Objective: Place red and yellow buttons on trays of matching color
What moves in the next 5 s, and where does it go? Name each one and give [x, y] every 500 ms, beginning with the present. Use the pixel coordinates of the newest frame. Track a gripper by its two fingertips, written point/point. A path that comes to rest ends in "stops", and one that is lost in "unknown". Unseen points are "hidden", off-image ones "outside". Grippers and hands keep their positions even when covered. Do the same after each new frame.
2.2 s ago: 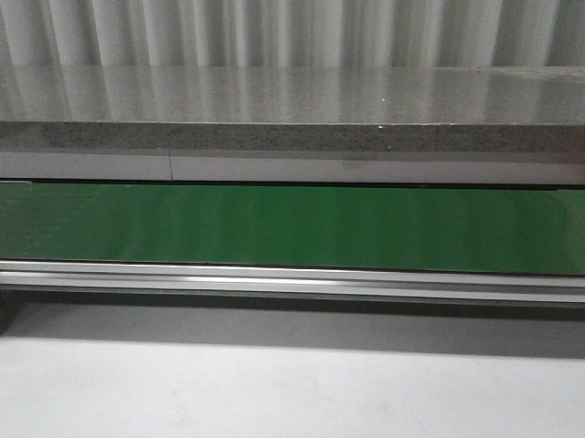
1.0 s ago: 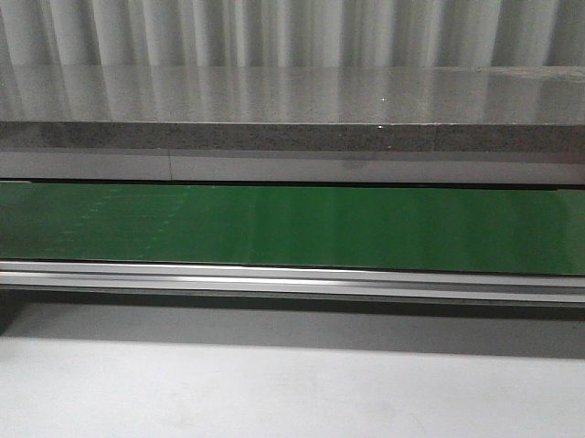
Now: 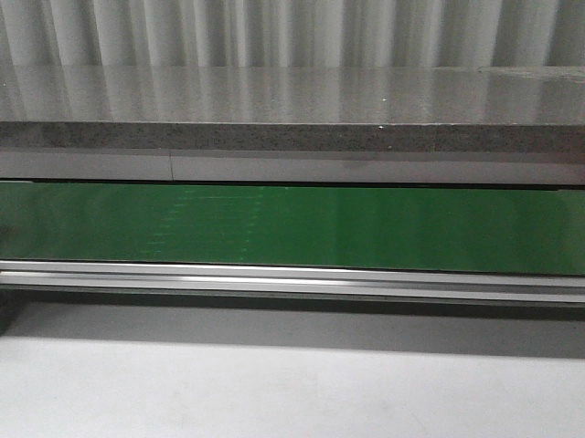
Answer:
red mushroom push button: hidden [6, 195] [49, 195] [95, 196] [141, 196] [188, 197] [235, 198] [285, 199] [334, 200] [384, 201] [436, 202]
yellow mushroom push button: hidden hidden hidden hidden hidden hidden hidden hidden [0, 193] [20, 193] [61, 193]

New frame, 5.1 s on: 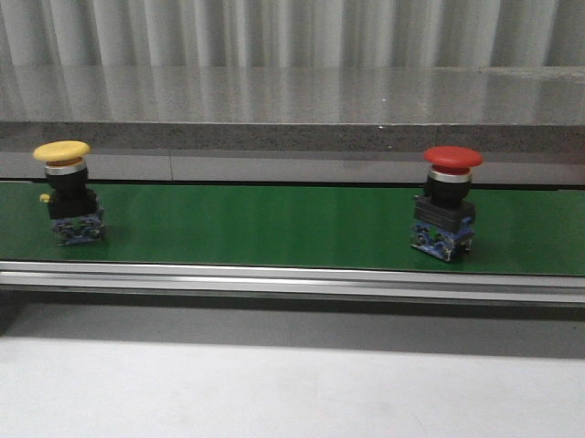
red mushroom push button: [446, 203] [500, 204] [553, 205] hidden hidden hidden hidden hidden hidden hidden hidden
yellow mushroom push button: [70, 193] [119, 194] [168, 194] [214, 195] [260, 196] [308, 197] [360, 197] [410, 198] [459, 199] [510, 201] [561, 202]

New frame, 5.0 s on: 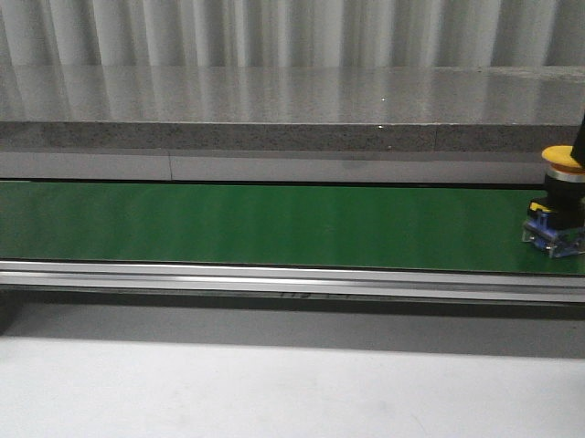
robot's right gripper: outside [576, 178]/outside outside outside outside outside outside outside outside outside outside

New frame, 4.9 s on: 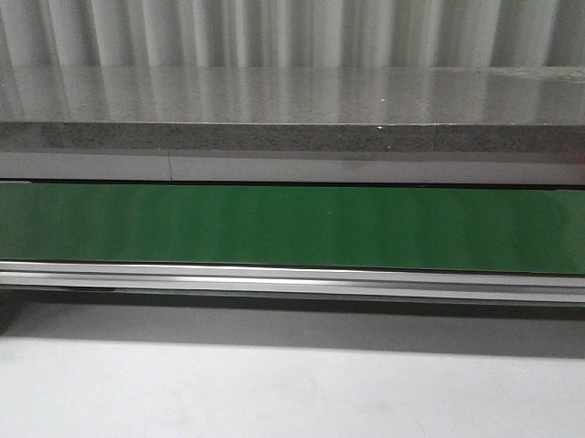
yellow mushroom push button: hidden hidden hidden hidden hidden hidden hidden hidden [0, 193] [13, 193] [57, 194]

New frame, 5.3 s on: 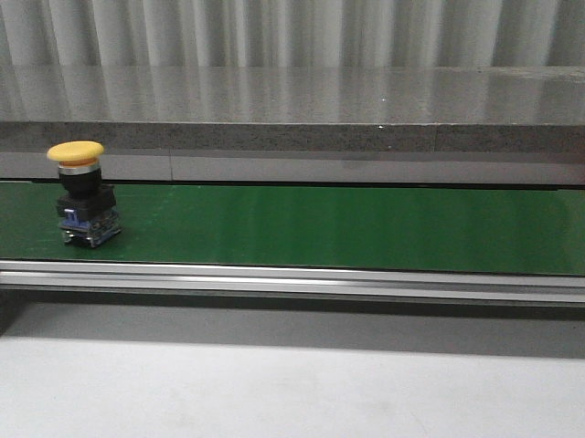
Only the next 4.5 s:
yellow mushroom push button: [84, 194] [129, 195] [174, 196] [220, 197] [268, 198] [316, 199] [366, 199] [417, 200] [468, 202] [500, 203]
red mushroom push button: hidden hidden hidden hidden hidden [0, 198] [19, 198] [58, 199] [103, 199] [132, 200]
robot's right gripper: outside outside outside outside outside outside outside outside [551, 97]/outside [498, 181]/[551, 181]

